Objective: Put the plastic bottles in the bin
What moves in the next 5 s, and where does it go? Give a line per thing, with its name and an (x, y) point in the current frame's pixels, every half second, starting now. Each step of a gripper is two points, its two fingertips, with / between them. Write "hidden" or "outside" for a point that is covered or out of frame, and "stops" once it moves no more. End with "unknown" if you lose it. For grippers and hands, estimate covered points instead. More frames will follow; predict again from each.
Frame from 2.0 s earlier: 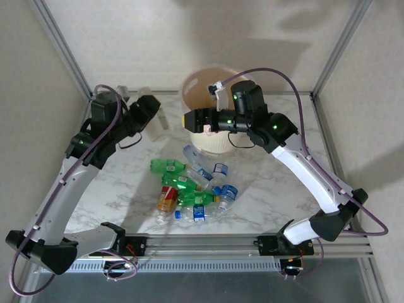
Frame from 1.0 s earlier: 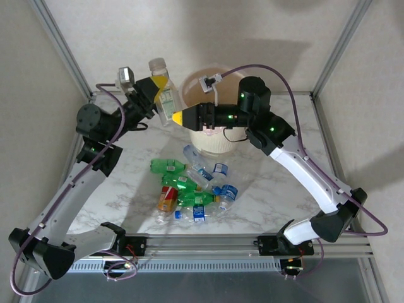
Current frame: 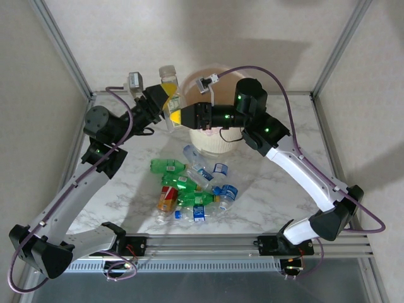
clear square bottle with white cap: (172, 100) (174, 101) (193, 92) (213, 85) (216, 101) (219, 115) hidden (221, 116) stops
robot's left gripper: (179, 94)/(176, 88) (180, 97)/(177, 86) (156, 94)/(162, 80) (146, 106)/(157, 91) (145, 111)/(158, 97) (144, 114)/(157, 100) (144, 134)/(157, 121) (147, 142)/(159, 129) (147, 145)/(159, 132) stops
robot's right gripper: (171, 118)/(174, 117) (172, 119)/(176, 118) (198, 86)/(207, 89) (205, 96)/(217, 99) (202, 96)/(218, 100) (201, 93)/(220, 97) (193, 120)/(213, 117) (185, 174)/(206, 164) (194, 179)/(213, 171) (194, 180)/(212, 173) (193, 182)/(208, 175)

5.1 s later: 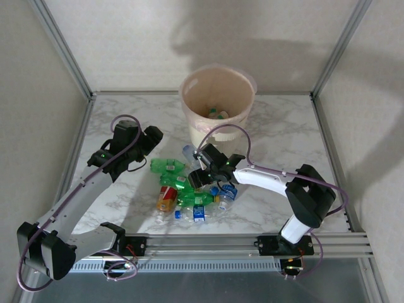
water bottle with blue cap: (201, 178) (200, 177) (200, 176) (189, 159) (210, 104) (225, 83) hidden hidden hidden hidden hidden
robot's left gripper: (147, 147)/(158, 134) (147, 148)/(158, 135) (146, 152)/(157, 139) (145, 152)/(156, 138) (140, 140)/(152, 124) (142, 141)/(155, 126) (142, 140)/(154, 125) (144, 141)/(155, 128) (153, 171)/(168, 162) (154, 195)/(172, 189) (155, 197)/(172, 192)
robot's right gripper: (193, 181)/(207, 175) (196, 181)/(205, 177) (198, 180)/(207, 176) (183, 165)/(193, 160) (203, 106)/(217, 104) (229, 71)/(242, 74) (225, 79)/(246, 83) (224, 75)/(246, 79) (213, 94)/(235, 94) (220, 97)/(243, 98) (224, 103)/(246, 105)

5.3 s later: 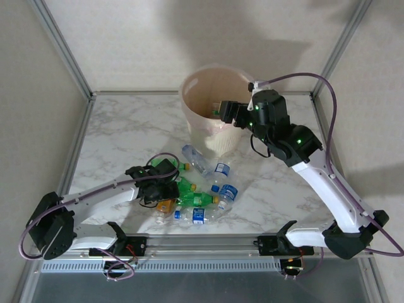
bottle with red and gold label: (165, 203) (165, 204) (165, 203) (164, 203) (168, 184) (179, 137) (193, 94) (205, 97) (210, 106) (208, 111) (208, 111)
robot's left gripper: (155, 197)/(173, 193) (155, 199)/(173, 195) (156, 198)/(172, 194) (156, 199)/(169, 195) (156, 194)/(168, 190) (161, 149)/(174, 143) (182, 85)/(193, 76) (196, 83)/(205, 75) (199, 89)/(214, 76) (164, 86)/(183, 71) (133, 114)/(148, 99)
robot's right gripper: (225, 105)/(247, 107) (224, 112)/(246, 114) (226, 115)/(248, 118) (229, 119)/(250, 122) (233, 119)/(254, 124) (238, 120)/(258, 127) (245, 121)/(265, 129) (253, 122)/(273, 132) (255, 130)/(276, 140) (239, 156)/(261, 164) (227, 179)/(249, 187)

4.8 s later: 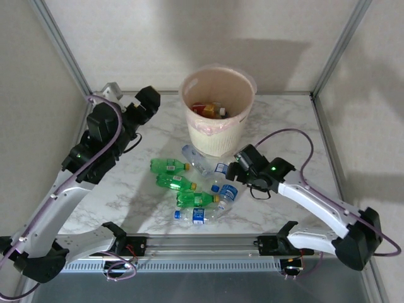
blue-label bottle with white cap: (229, 192) (229, 192) (229, 192) (231, 193) (241, 186) (248, 154) (251, 107) (242, 91) (225, 97) (208, 102) (205, 103)
robot's left gripper: (136, 105)/(153, 90) (142, 131)/(157, 118) (144, 137)/(158, 124) (148, 140)/(160, 128) (149, 142)/(161, 130) (150, 143)/(162, 130) (150, 142)/(162, 130) (148, 141)/(159, 129) (146, 141)/(157, 128) (143, 148)/(157, 131) (143, 162)/(156, 147)
robot's right gripper: (232, 174)/(254, 182) (219, 185)/(240, 193) (220, 190)/(240, 197) (224, 193)/(239, 197) (231, 186)/(245, 191) (248, 165)/(261, 173) (252, 104)/(267, 112) (230, 82)/(246, 87) (227, 84)/(242, 88) (223, 79)/(244, 85) (212, 101)/(233, 104)

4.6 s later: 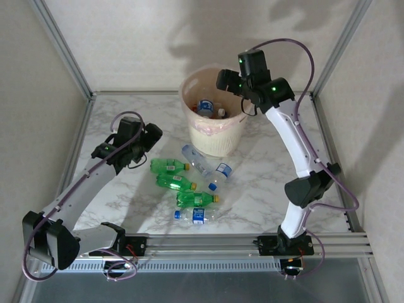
blue-label bottle with white cap: (205, 103) (205, 103) (205, 103) (205, 103) (205, 103) (205, 103) (205, 103) (205, 103) (207, 104) (216, 107) (216, 107)
green bottle with yellow cap: (169, 166) (169, 166) (169, 166) (170, 166) (172, 162) (174, 157) (171, 129) (184, 85) (222, 82) (229, 107) (229, 107)
robot's left gripper: (142, 149)/(156, 132) (144, 166)/(156, 152) (148, 171)/(160, 156) (152, 172)/(163, 158) (155, 169)/(164, 158) (156, 158)/(164, 147) (147, 130)/(156, 118) (165, 82)/(172, 69) (205, 77)/(218, 58) (199, 74)/(214, 55) (130, 90)/(143, 71)
robot's right gripper: (223, 80)/(243, 86) (210, 107)/(231, 109) (199, 124)/(220, 124) (198, 124)/(219, 125) (200, 125)/(222, 126) (203, 125)/(224, 126) (236, 106)/(257, 114) (250, 109)/(270, 120) (256, 117)/(275, 128) (255, 128)/(274, 139) (228, 162)/(248, 170)

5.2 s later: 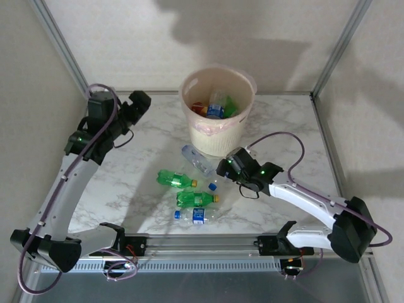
water bottle with blue cap: (222, 172) (222, 172) (225, 173) (228, 173) (239, 170) (265, 146) (267, 99) (247, 76) (238, 74) (231, 94) (230, 106)
robot's left gripper: (132, 115)/(146, 98) (139, 146)/(152, 131) (141, 148)/(154, 133) (142, 151)/(154, 137) (143, 156)/(155, 141) (145, 157)/(156, 142) (145, 157)/(157, 142) (145, 156)/(156, 141) (145, 156)/(156, 141) (144, 157)/(156, 141) (141, 161)/(153, 144)
robot's right gripper: (223, 169)/(243, 178) (216, 171)/(233, 179) (213, 174)/(230, 183) (217, 176)/(229, 181) (226, 172)/(237, 177) (256, 150)/(267, 157) (258, 101)/(271, 107) (239, 79)/(253, 82) (228, 77)/(241, 79) (227, 83)/(243, 86) (230, 82)/(249, 86)

